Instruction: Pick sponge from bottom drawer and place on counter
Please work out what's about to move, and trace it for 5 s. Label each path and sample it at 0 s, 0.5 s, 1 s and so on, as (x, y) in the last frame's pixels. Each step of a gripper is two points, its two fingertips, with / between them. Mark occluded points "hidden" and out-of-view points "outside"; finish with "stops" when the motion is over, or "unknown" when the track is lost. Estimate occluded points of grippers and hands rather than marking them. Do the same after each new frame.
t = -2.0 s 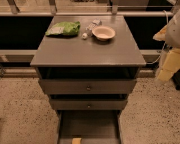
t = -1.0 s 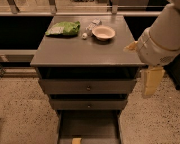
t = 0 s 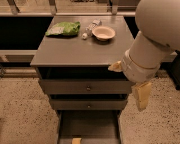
robot gripper with yellow fingers: (108, 69)/(141, 110) (97, 79)/(132, 116) (86, 90)/(124, 122) (77, 97)/(116, 125) (72, 99)/(112, 122) (63, 114)/(100, 127) (60, 117)/(94, 127) (59, 120)/(92, 128) (60, 125)/(90, 131) (64, 132)/(90, 136) (68, 139)/(90, 141)

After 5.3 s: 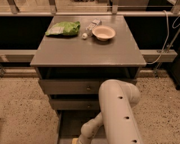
yellow sponge: (76, 142) (76, 142) (76, 142) (76, 142) (76, 143) (76, 143) (77, 143) (78, 143) (80, 142) (82, 141) (83, 132)
robot gripper with yellow fingers: (70, 143)/(91, 143) (68, 143)/(89, 143) (67, 142)/(88, 143) (66, 142)/(86, 143) (68, 143)/(83, 143) (71, 143)/(79, 143) (72, 143)/(76, 143) (73, 143)/(74, 143) (76, 143)/(76, 143) (78, 142)/(77, 142) (79, 132)/(77, 131)

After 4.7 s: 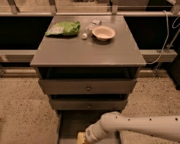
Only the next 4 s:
yellow sponge: (83, 141) (84, 127) (86, 118) (90, 110) (96, 99) (105, 83) (109, 72) (111, 56) (113, 40)
robot gripper with yellow fingers: (79, 142)/(77, 142) (79, 128)/(78, 126) (82, 119)/(80, 118) (86, 112)/(84, 110) (90, 101)/(88, 100) (99, 85)/(97, 83) (102, 75)/(100, 73) (105, 58)/(103, 56) (109, 41)/(106, 39)

